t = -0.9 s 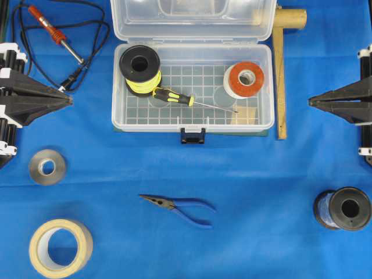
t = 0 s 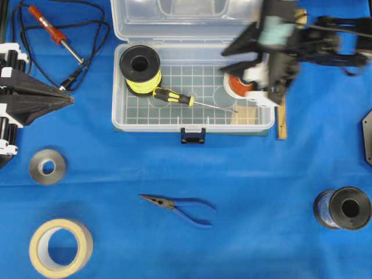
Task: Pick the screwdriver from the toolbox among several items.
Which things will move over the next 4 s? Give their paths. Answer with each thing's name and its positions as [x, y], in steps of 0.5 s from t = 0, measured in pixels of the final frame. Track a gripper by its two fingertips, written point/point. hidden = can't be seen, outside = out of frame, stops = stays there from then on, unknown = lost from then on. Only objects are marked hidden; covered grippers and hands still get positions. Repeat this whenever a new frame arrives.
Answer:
yellow and black screwdriver: [195, 101] [195, 101] [195, 99] [198, 106] [197, 128] [185, 184] [187, 189] stops
robot's right gripper: [219, 73]/[226, 51] [182, 98]/[191, 70] [181, 104]/[188, 85] [184, 94]/[188, 82] [186, 142]/[189, 128] [169, 194]/[173, 181] [172, 201]/[179, 178] [194, 182]/[201, 143] [282, 153]/[282, 112]

